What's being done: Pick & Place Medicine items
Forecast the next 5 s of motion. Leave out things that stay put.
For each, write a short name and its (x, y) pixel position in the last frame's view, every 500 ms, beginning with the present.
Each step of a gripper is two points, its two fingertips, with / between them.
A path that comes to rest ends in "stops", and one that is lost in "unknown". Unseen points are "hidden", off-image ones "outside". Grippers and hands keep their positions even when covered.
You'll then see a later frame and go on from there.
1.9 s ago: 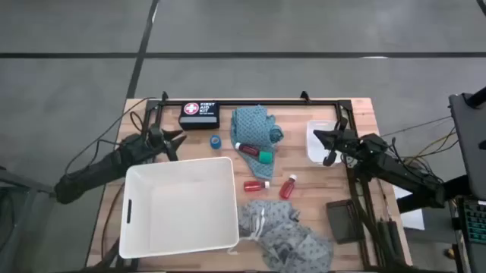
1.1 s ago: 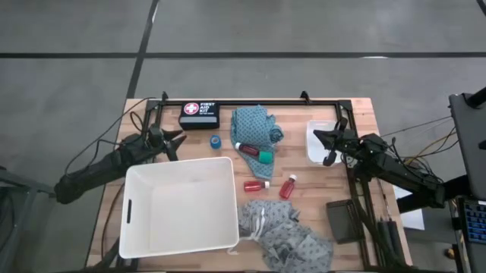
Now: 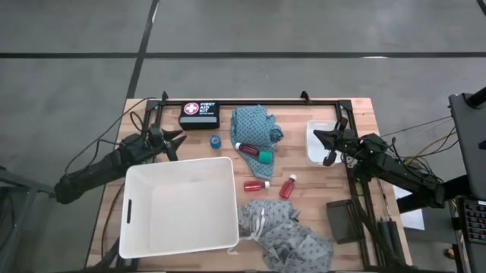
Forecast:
robot's right gripper: (313, 131)/(313, 131) (313, 131)/(313, 131) (309, 138)/(309, 138) (342, 121)/(342, 121) (371, 114)/(371, 114) (351, 96)/(351, 96) (309, 96)/(309, 96) (287, 104)/(287, 104) (273, 114)/(273, 114) (271, 118)/(271, 118) (269, 125)/(269, 125)

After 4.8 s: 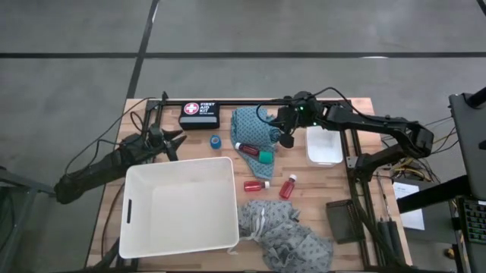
green bandage roll: (266, 157) (266, 157) (266, 157) (266, 157) (266, 157) (266, 157) (266, 157) (266, 157) (266, 155) (273, 145) (291, 127)
robot's right gripper: (268, 124)/(268, 124) (269, 126)/(269, 124) (274, 137)/(275, 127) (276, 149)/(275, 139) (271, 156)/(270, 144) (268, 163)/(267, 150) (265, 164)/(264, 152) (265, 161)/(265, 152) (265, 160)/(265, 153) (270, 152)/(270, 145) (289, 129)/(293, 121)

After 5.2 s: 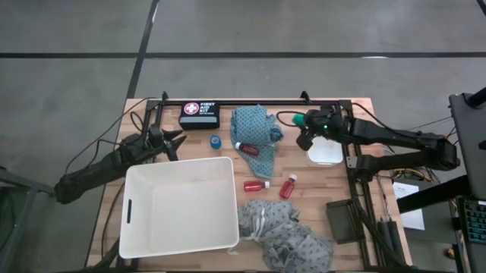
green bandage roll: (300, 120) (311, 117) hidden hidden hidden hidden (323, 136) stops
robot's right gripper: (297, 124)/(303, 117) (309, 120)/(317, 115) (317, 123)/(324, 119) (319, 128)/(327, 126) (319, 136)/(327, 135) (319, 136)/(328, 135) (317, 136)/(329, 133) (314, 132)/(325, 129) (303, 126)/(313, 120) (294, 124)/(300, 115) (284, 125)/(288, 114)

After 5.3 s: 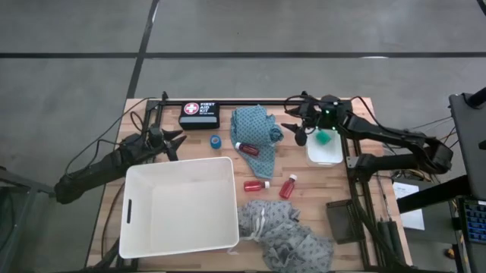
robot's left gripper: (183, 132)/(187, 136) (183, 132)/(187, 136) (183, 132)/(187, 136) (183, 132)/(187, 136) (183, 131)/(187, 136) (177, 120)/(181, 126) (191, 116)/(195, 121) (203, 110)/(207, 116) (213, 112)/(218, 118) (217, 115)/(224, 125) (216, 120)/(223, 132)

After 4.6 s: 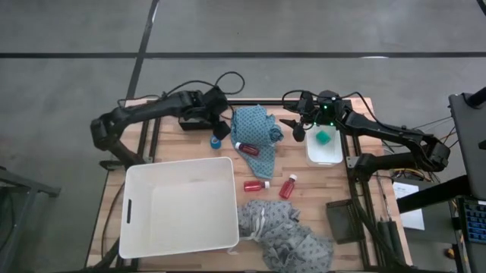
blue bandage roll: (216, 142) (216, 142) (216, 142) hidden hidden hidden hidden hidden hidden (220, 140) (230, 131)
robot's left gripper: (215, 117)/(223, 127) (217, 120)/(224, 131) (214, 127)/(221, 138) (209, 128)/(217, 137) (209, 128)/(217, 137) (206, 133)/(214, 141) (208, 130)/(216, 138) (209, 131)/(215, 137) (212, 135)/(213, 136) (214, 135)/(214, 135) (225, 128)/(225, 128)

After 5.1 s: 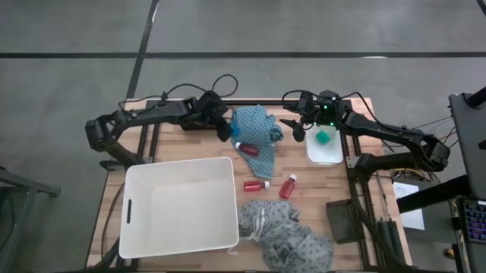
blue bandage roll: (233, 128) (251, 119) (262, 118) (263, 121) stops
robot's left gripper: (230, 124)/(230, 124) (246, 115)/(246, 115) (257, 113)/(257, 114) (260, 119)/(260, 120) stops
robot's right gripper: (279, 119)/(283, 108) (279, 119)/(283, 108) (279, 119)/(283, 108) (279, 119)/(283, 108) (279, 118)/(282, 108) (276, 132)/(276, 121) (274, 141)/(272, 129) (273, 140)/(271, 128) (268, 141)/(266, 129) (267, 137)/(266, 125) (267, 129)/(267, 125)

